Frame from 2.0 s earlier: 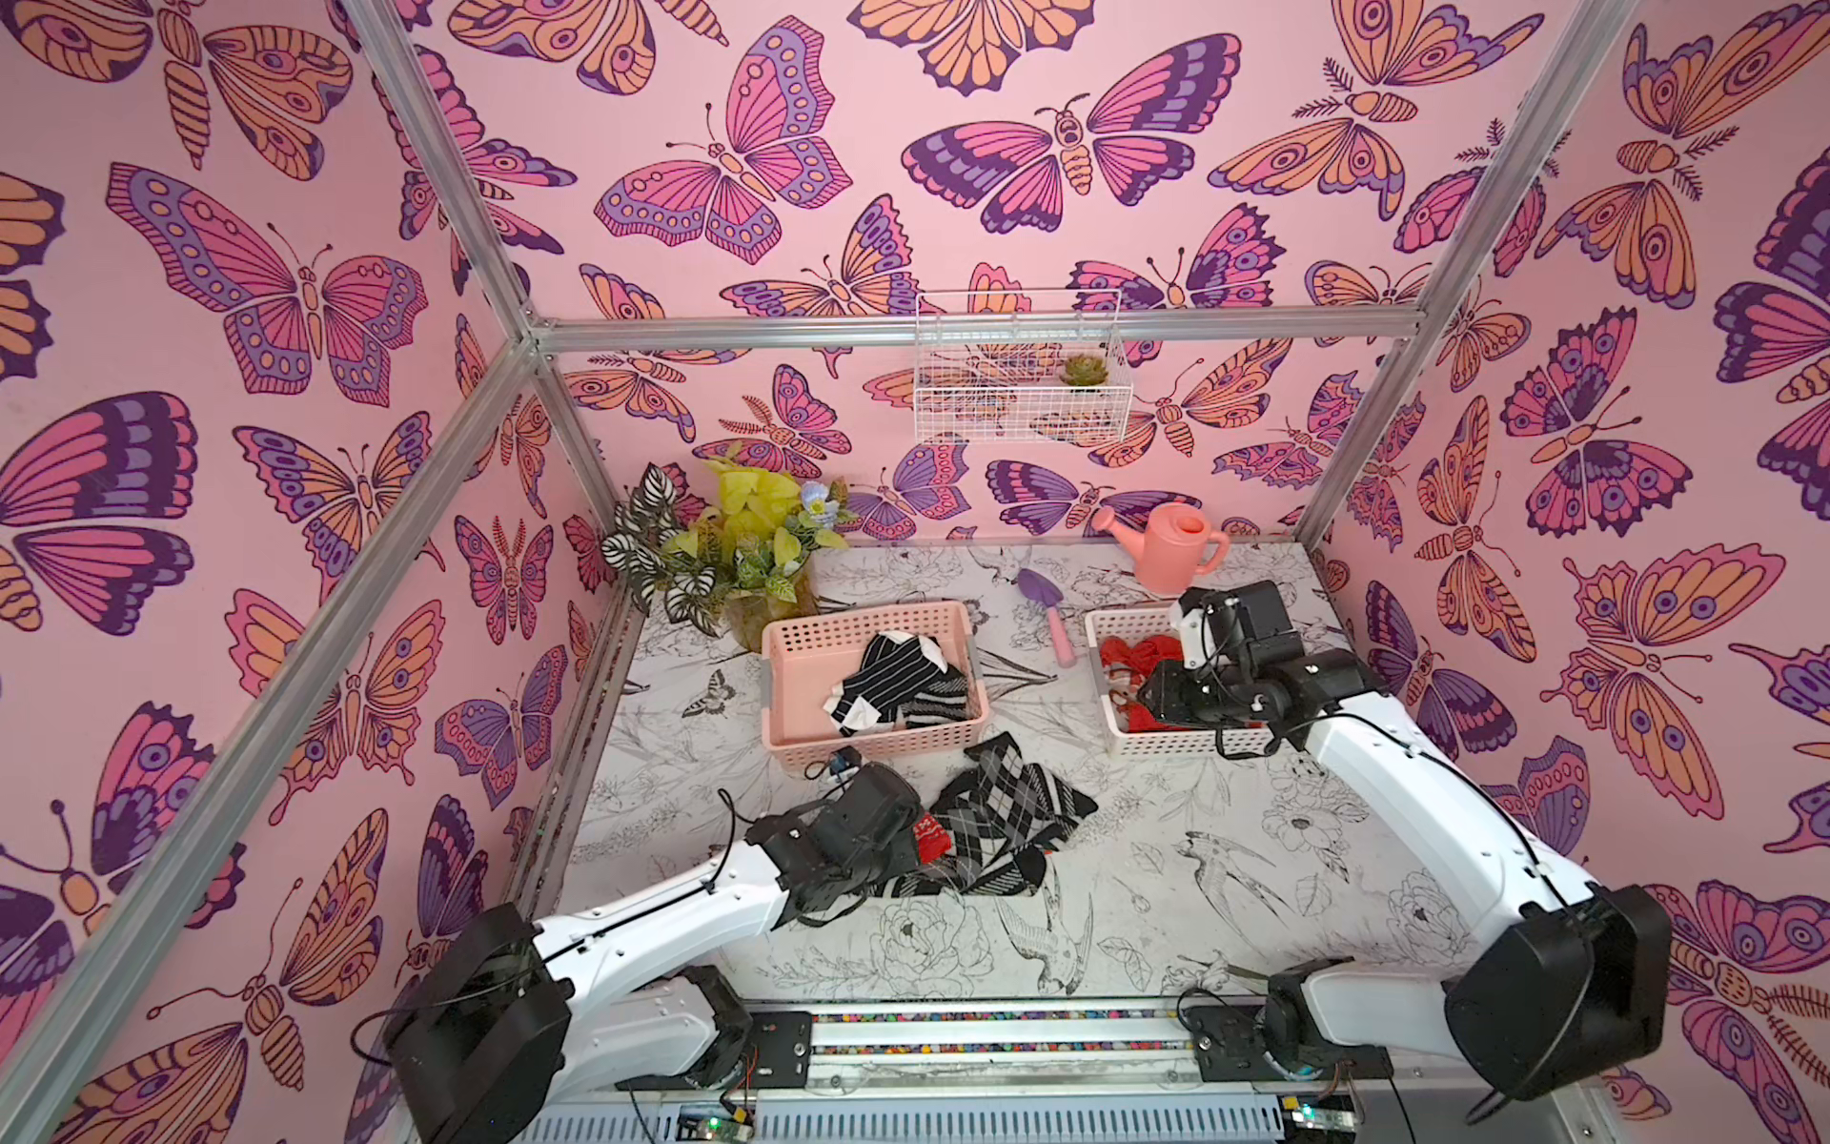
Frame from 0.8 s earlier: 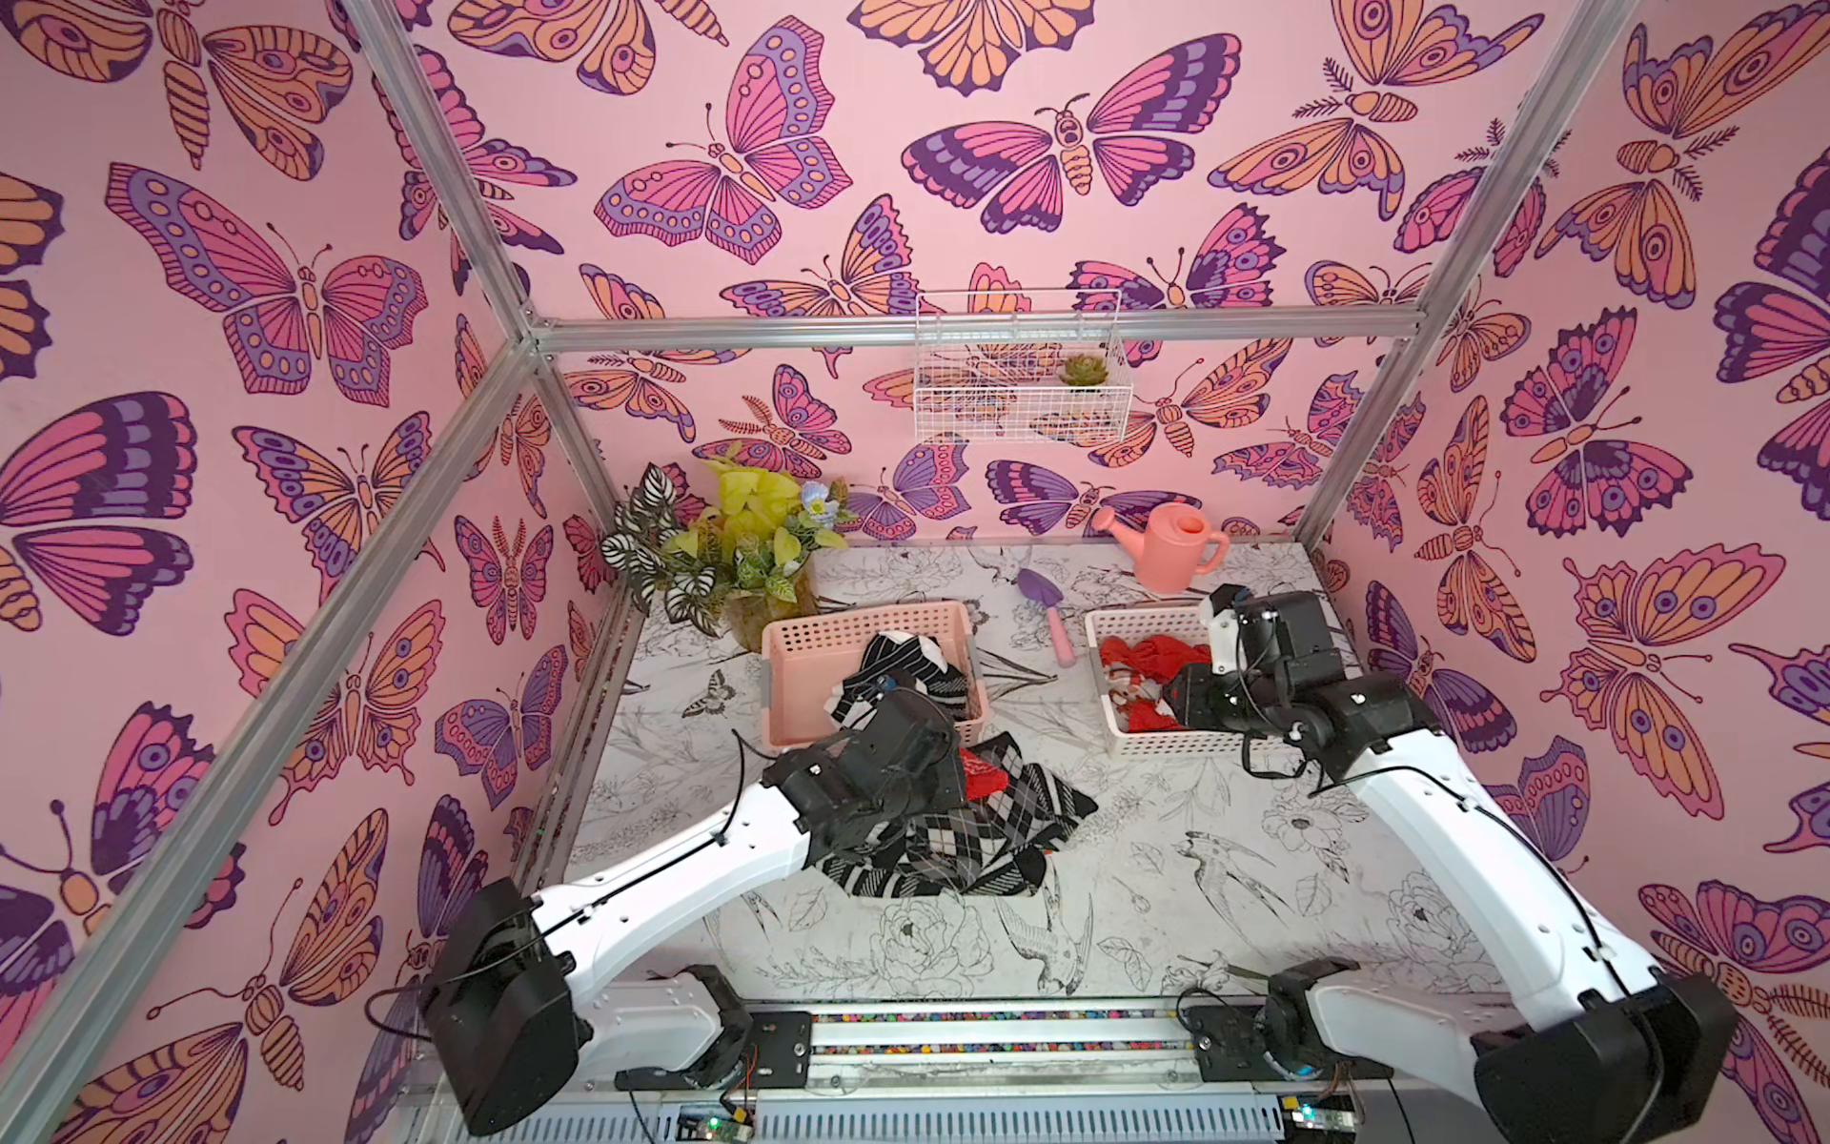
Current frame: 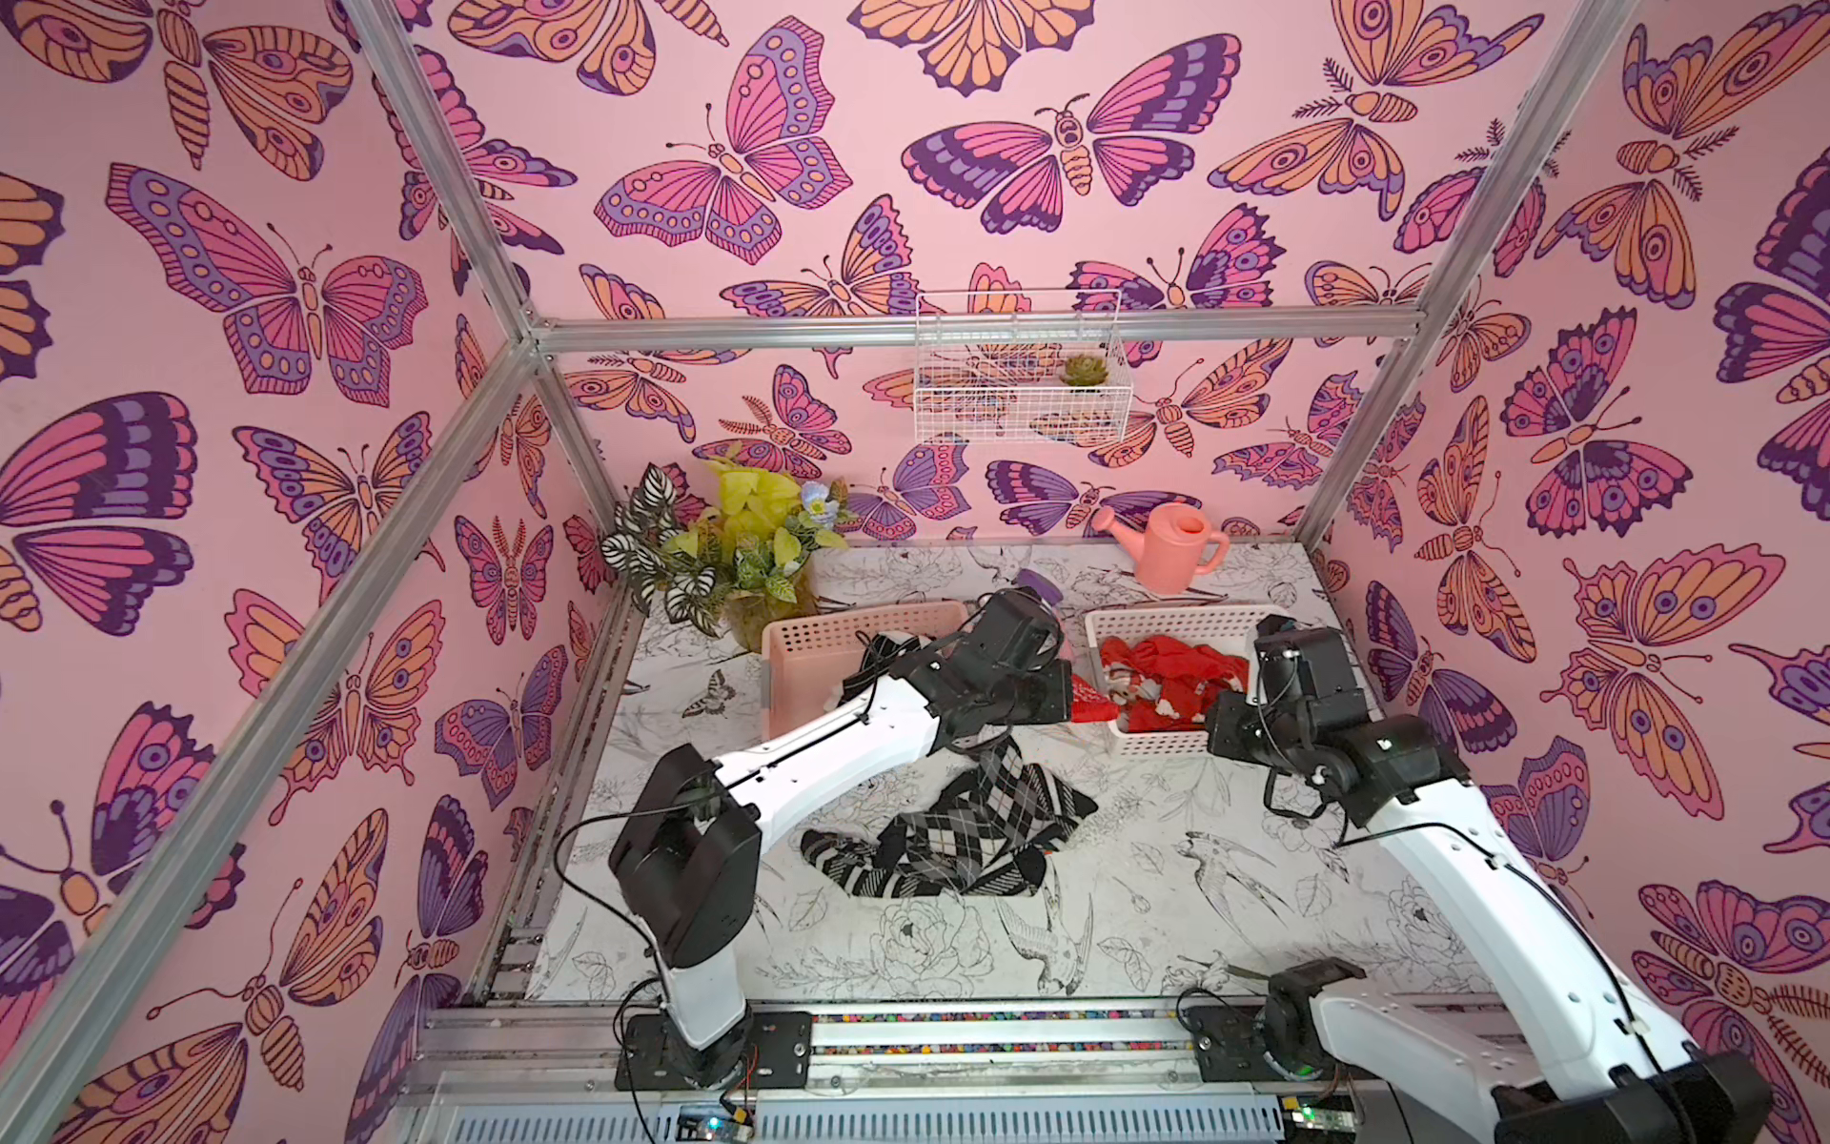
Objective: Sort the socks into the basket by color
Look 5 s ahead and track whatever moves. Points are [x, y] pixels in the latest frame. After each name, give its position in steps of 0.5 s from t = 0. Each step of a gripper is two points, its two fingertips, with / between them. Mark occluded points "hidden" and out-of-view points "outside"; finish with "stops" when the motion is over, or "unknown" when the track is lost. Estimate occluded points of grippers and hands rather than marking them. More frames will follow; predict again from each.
red patterned sock: [1087, 704] [1141, 664] [1167, 652] [1163, 666] [1159, 681] stops
robot's left gripper: [1069, 695]/[1071, 695] [1134, 652]/[1136, 652] [1171, 642]/[1173, 642] [1159, 684]/[1161, 684] [1148, 694]/[1155, 695] [1144, 688]/[1165, 690] [1135, 671]/[1163, 673] [1110, 655]/[1140, 657] [1001, 649]/[1031, 652] [896, 667]/[928, 667] [825, 694]/[858, 690]
robot's right gripper: [1208, 717]/[1233, 722] [1227, 722]/[1253, 729] [1238, 721]/[1265, 729] [1236, 722]/[1263, 729] [1232, 722]/[1258, 730] [1229, 722]/[1255, 730] [1225, 723]/[1251, 730] [1213, 722]/[1239, 728] [1183, 735]/[1207, 739] [1081, 782]/[1104, 778] [984, 835]/[1003, 825]

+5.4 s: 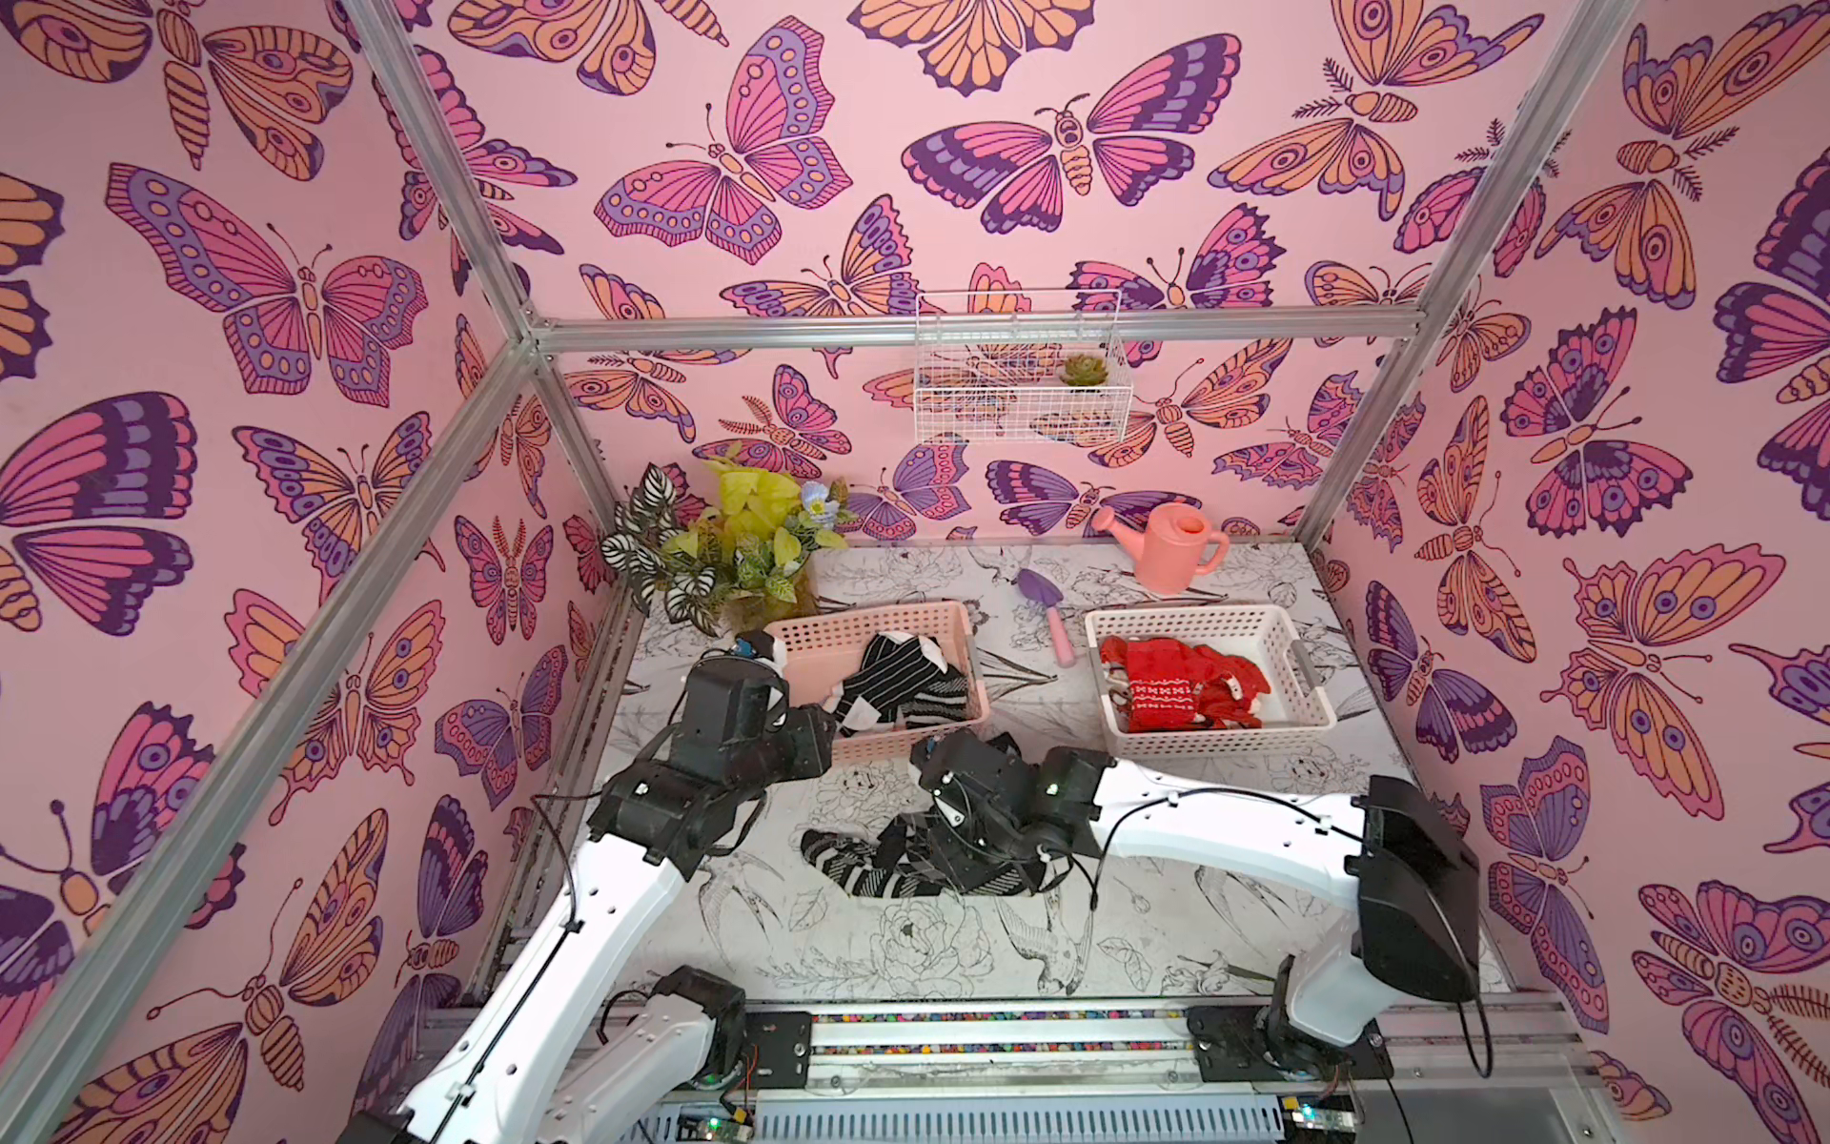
robot's left gripper: [799, 727]/[834, 721] [776, 747]/[811, 740] [768, 749]/[804, 741] [768, 749]/[803, 740] [768, 748]/[802, 739] [767, 748]/[802, 739] [754, 747]/[789, 736] [742, 746]/[777, 734] stops
robot's right gripper: [935, 863]/[955, 848] [907, 884]/[928, 866] [906, 887]/[927, 867] [927, 851]/[927, 851] [936, 833]/[936, 833] [930, 827]/[940, 819] [885, 860]/[899, 841] [849, 885]/[860, 865] [843, 885]/[851, 871] [841, 879]/[850, 864] [849, 865]/[861, 844]

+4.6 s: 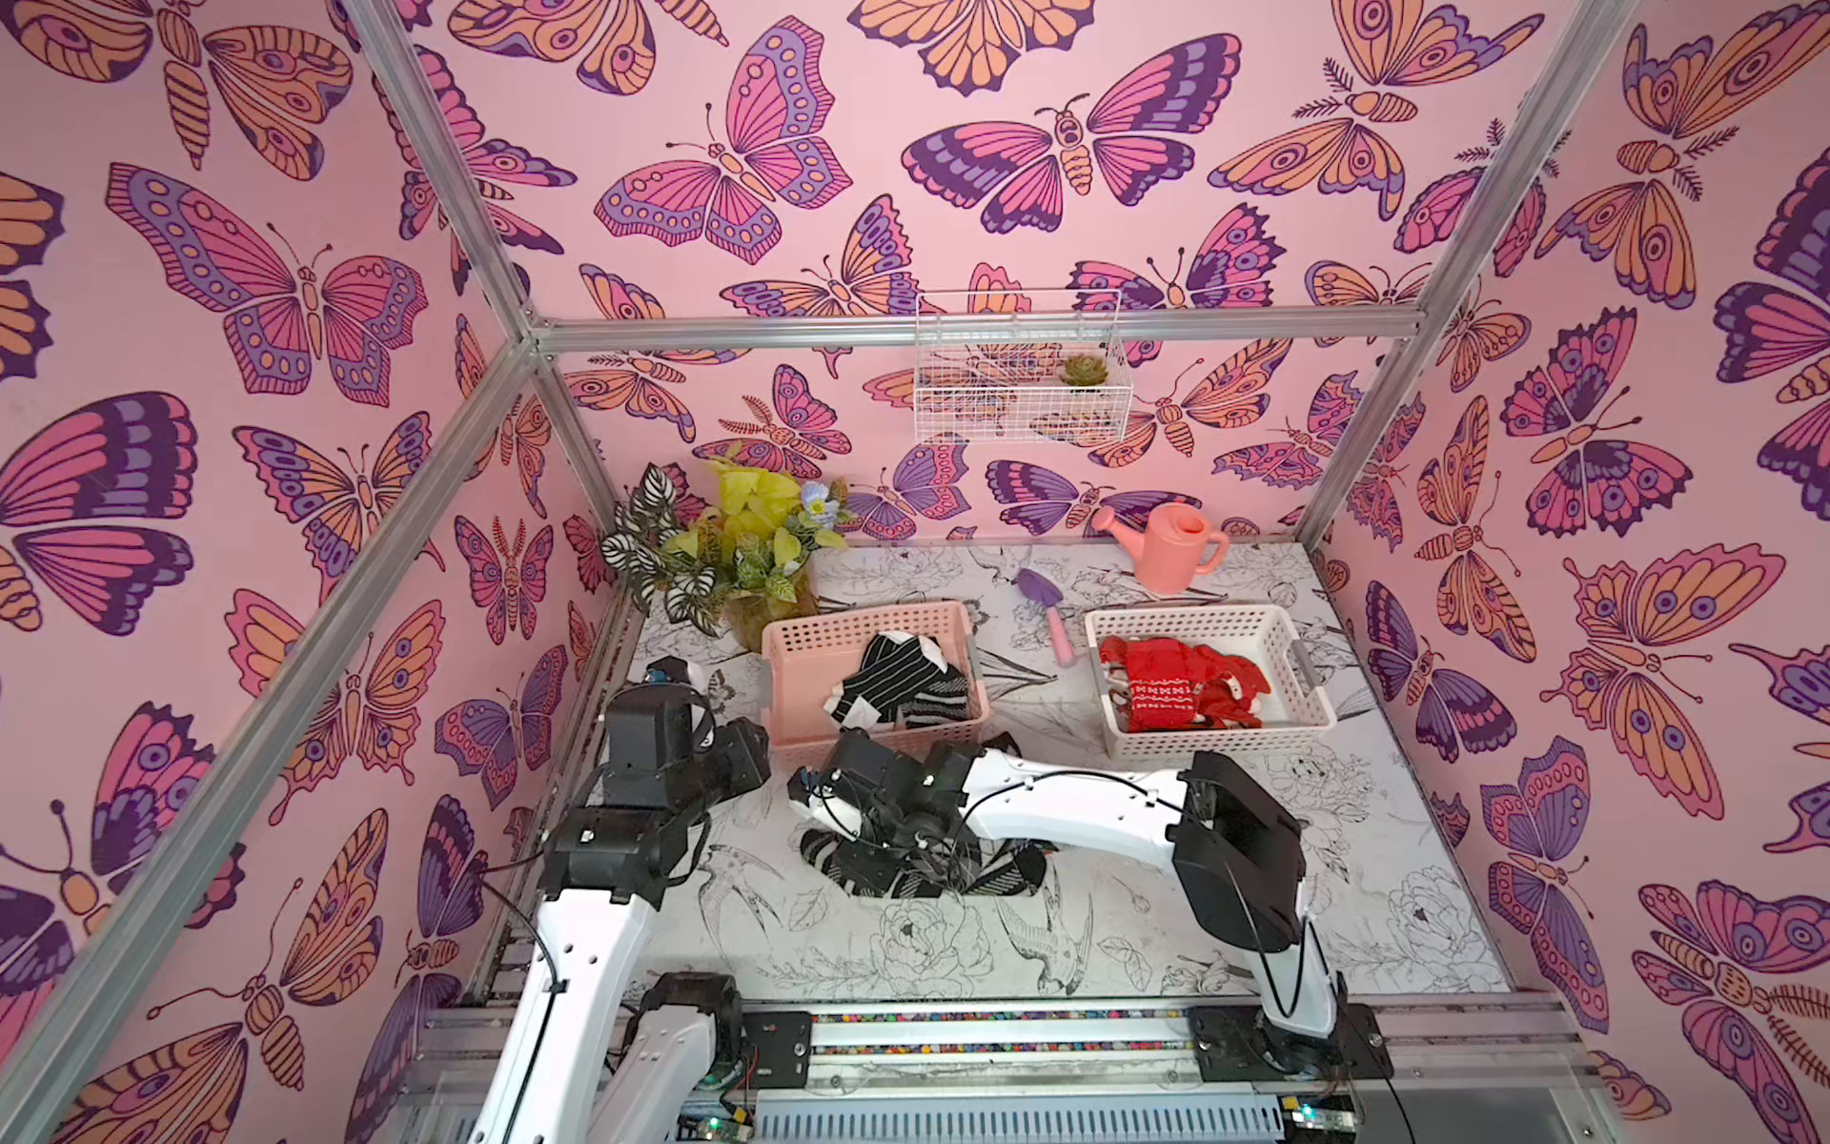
black and grey striped sock: [869, 867] [869, 867] [869, 867] [867, 843] [878, 773] [904, 677] [915, 650] [917, 651] [921, 654] stops
robot's right gripper: [845, 874]/[854, 858] [846, 865]/[858, 844] [854, 865]/[857, 860] [852, 838]/[852, 838] [867, 772]/[867, 772] [895, 658]/[895, 658] [897, 629]/[897, 629] [878, 624]/[878, 624] [901, 644]/[901, 644] [895, 651]/[895, 651] [928, 644]/[931, 643]

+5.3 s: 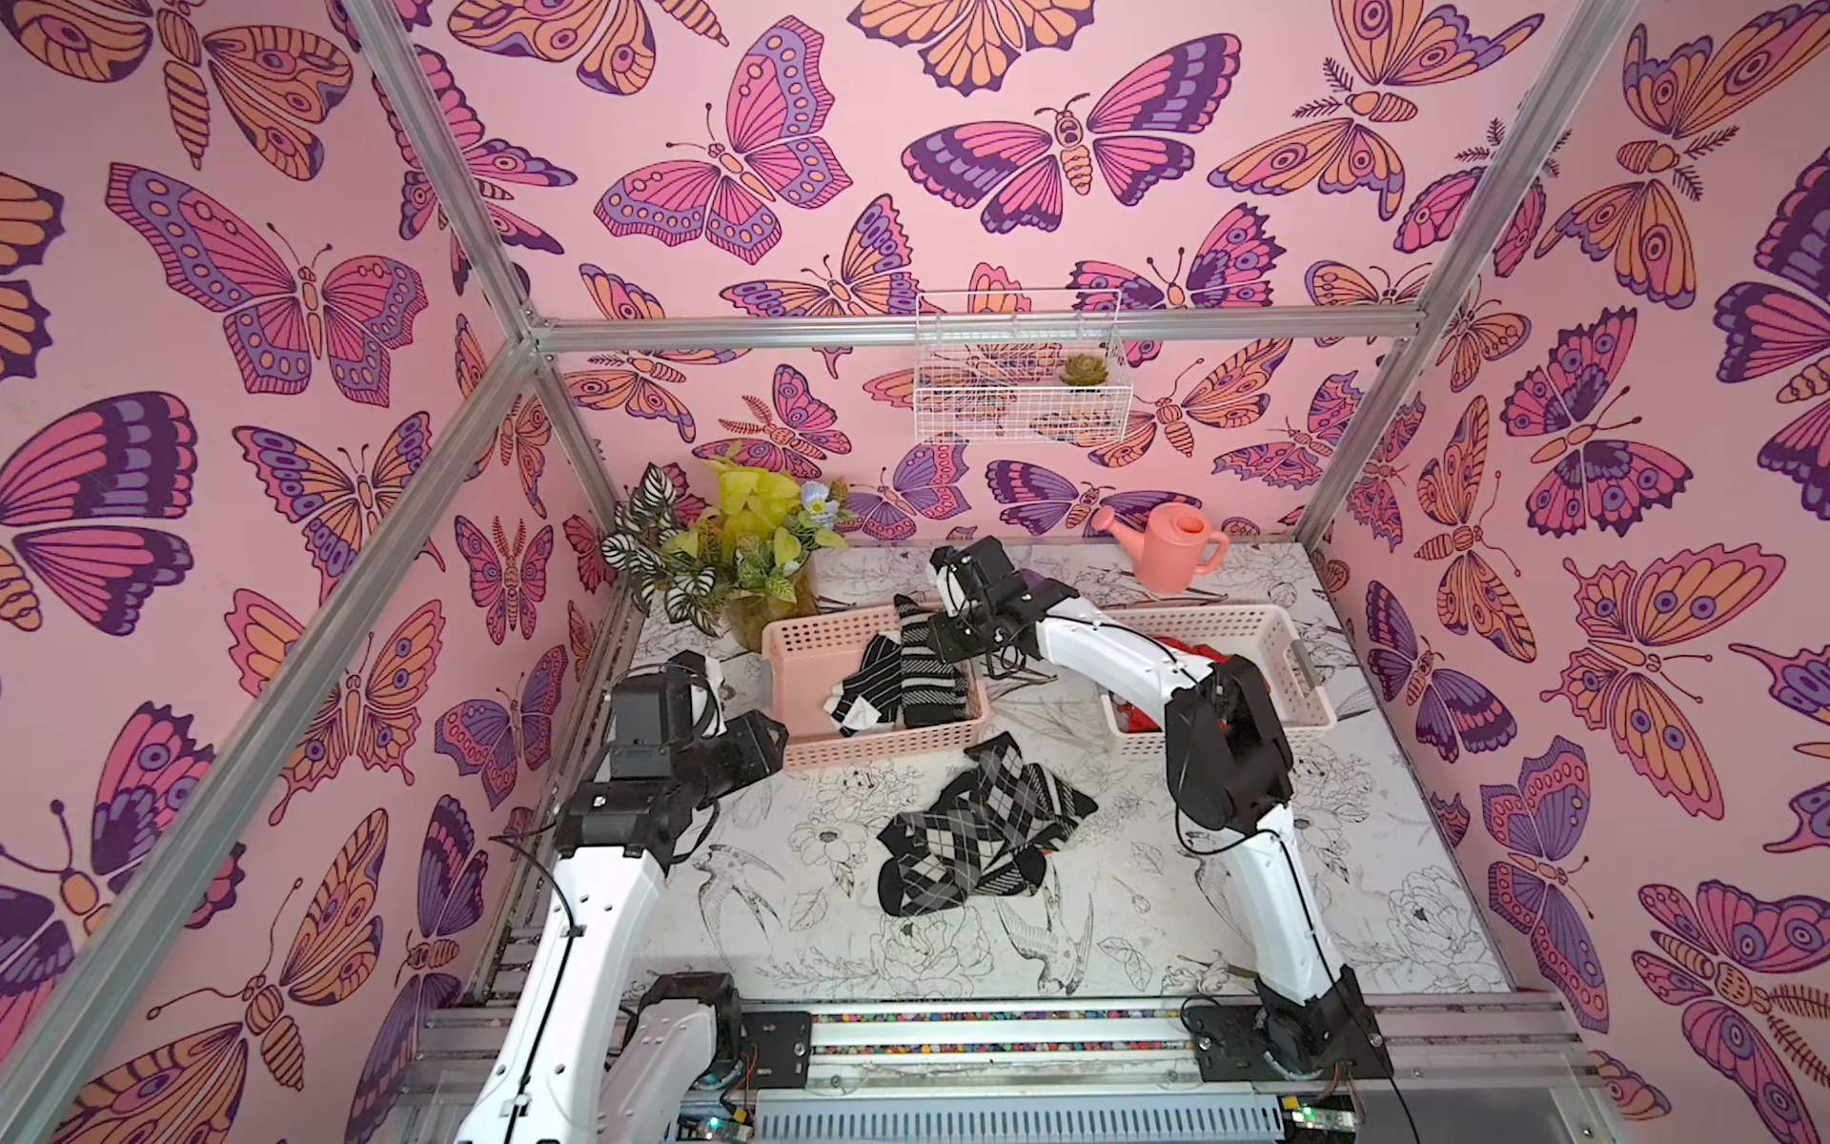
robot's right gripper: [927, 641]/[939, 638] [931, 618]/[944, 614] [961, 663]/[976, 657] [1000, 751]/[1017, 744] [1027, 800]/[1045, 793] [1014, 837]/[1034, 831] [984, 855]/[1008, 849] [981, 864]/[1006, 859] [975, 862]/[999, 858] [966, 855]/[977, 853] [943, 839]/[957, 837]

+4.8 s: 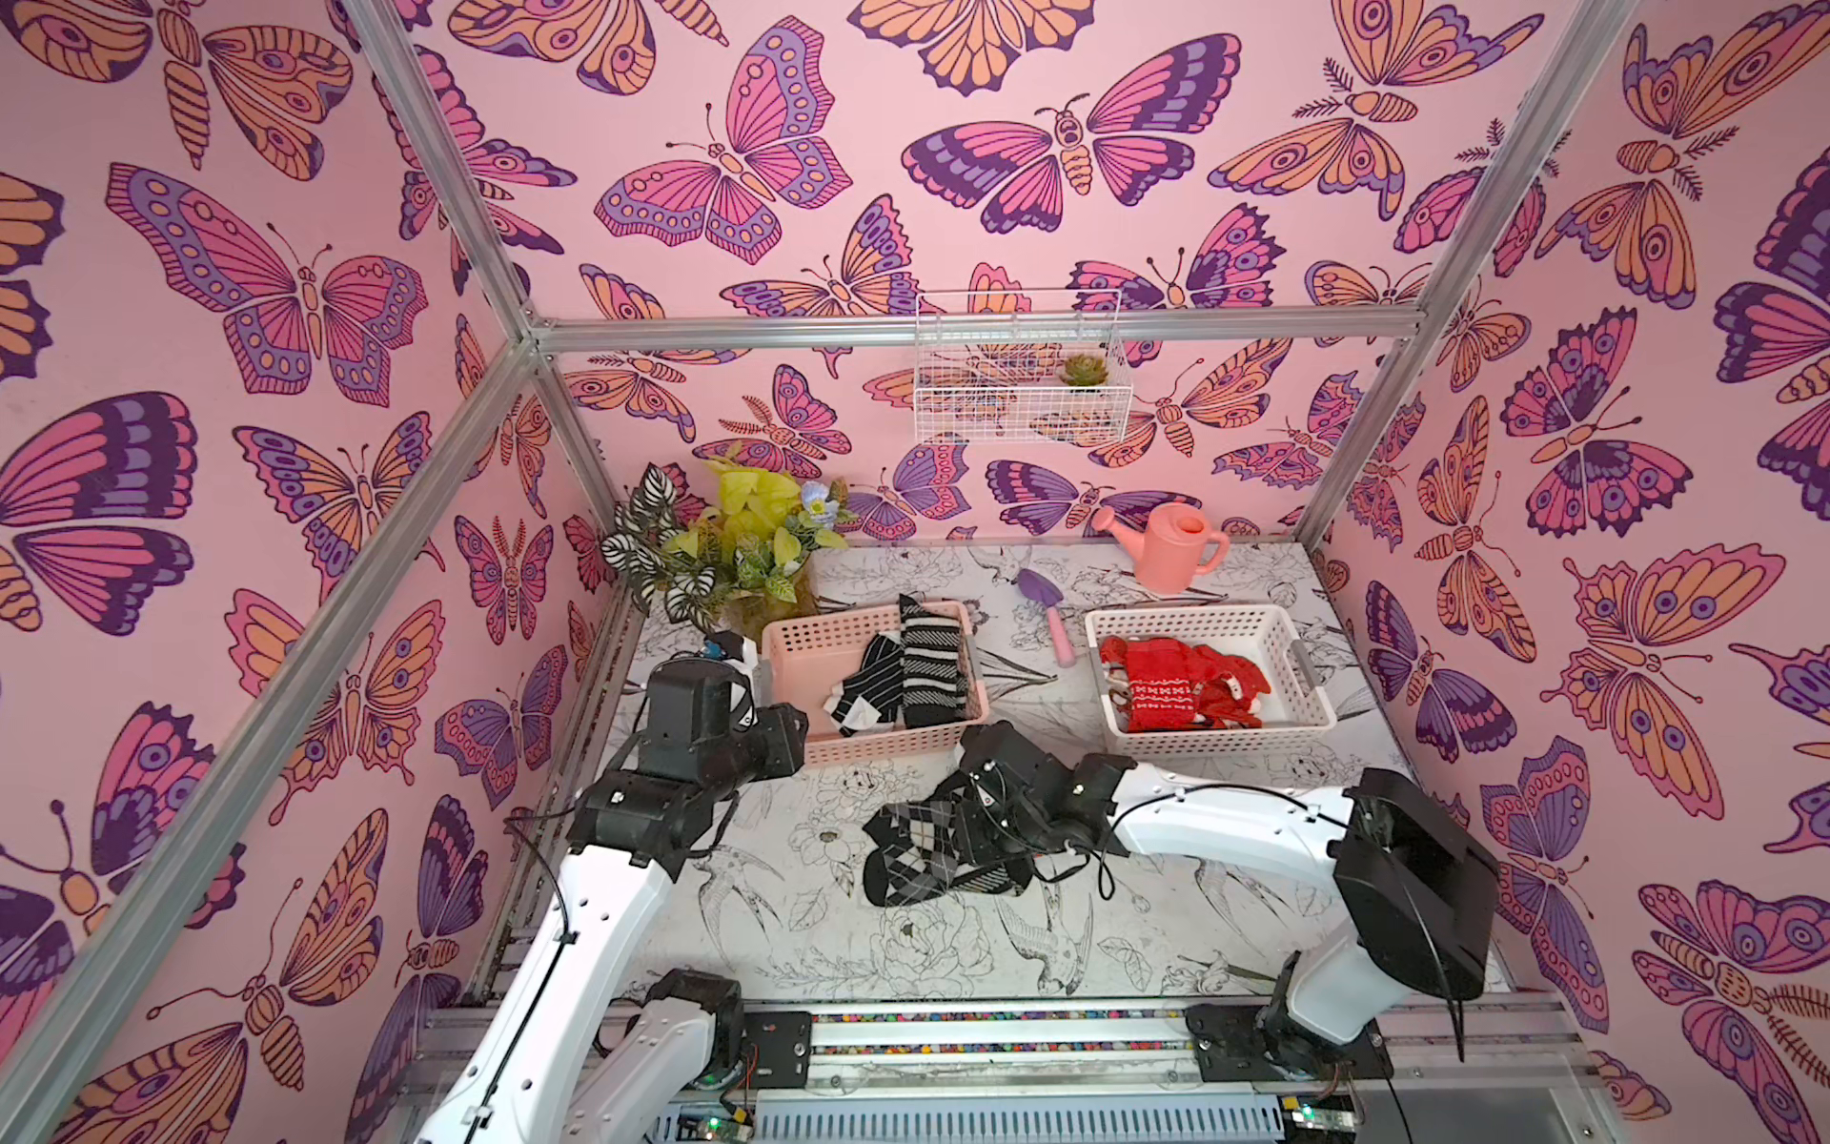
black and grey argyle sock: [918, 849] [897, 846] [891, 837] [898, 800] [900, 737] [876, 689] [866, 687] [852, 686] [843, 689] stops
robot's right gripper: [954, 844]/[965, 841] [939, 840]/[952, 837] [931, 824]/[931, 824] [908, 791]/[908, 791] [899, 718]/[899, 718] [879, 649]/[879, 649] [858, 656]/[858, 656] [839, 661]/[839, 661] [824, 668]/[824, 668] [807, 676]/[807, 676] [808, 683]/[815, 683]

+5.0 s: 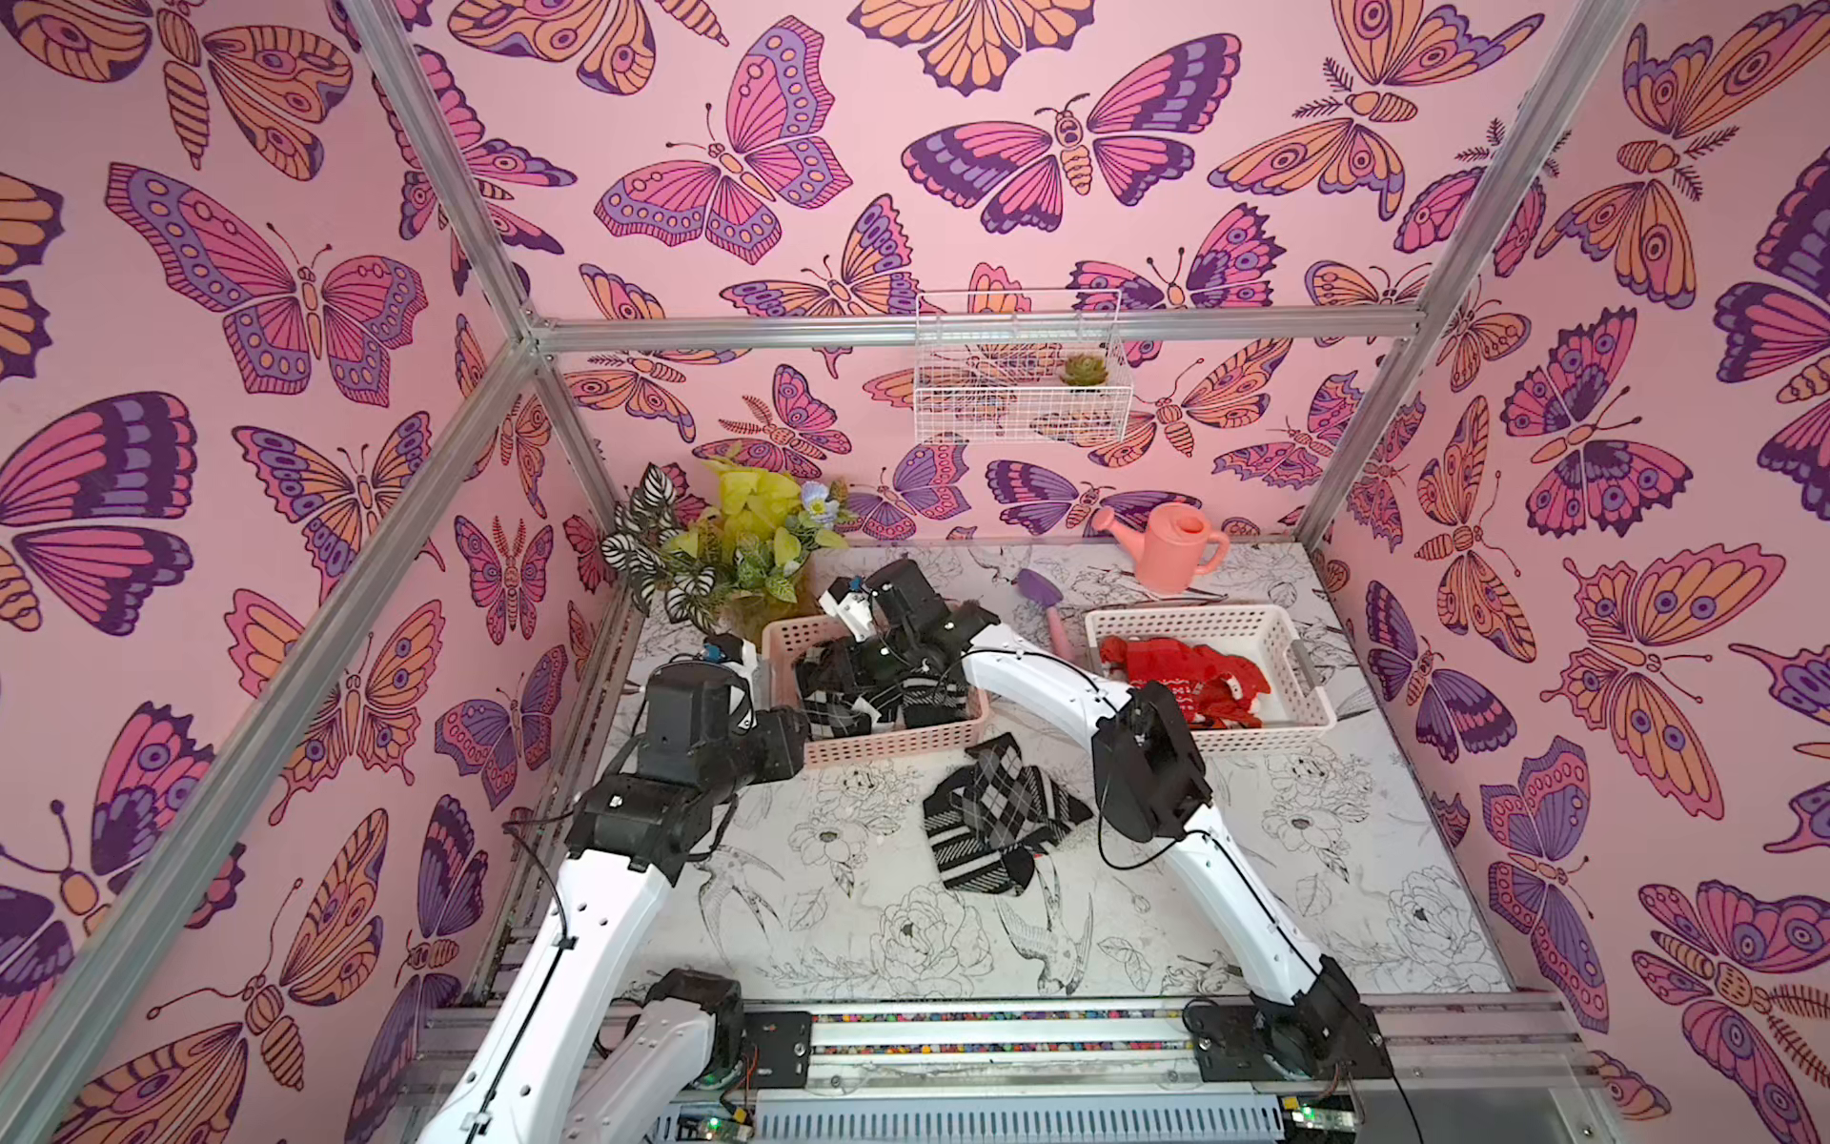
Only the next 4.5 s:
robot's left gripper: [770, 728]/[806, 722] [768, 727]/[804, 721] [770, 729]/[805, 723] [778, 732]/[812, 726] [784, 733]/[818, 728] [824, 746]/[859, 745] [882, 776]/[919, 779] [943, 805]/[985, 811] [968, 816]/[1007, 822] [975, 820]/[1011, 825]
robot's right gripper: [808, 683]/[815, 683] [829, 689]/[843, 687] [863, 670]/[877, 665] [974, 714]/[990, 707] [1012, 781]/[1030, 774] [1029, 785]/[1049, 778] [1053, 765]/[1075, 759] [1098, 748]/[1121, 745] [1127, 739]/[1150, 738] [1130, 740]/[1153, 740]

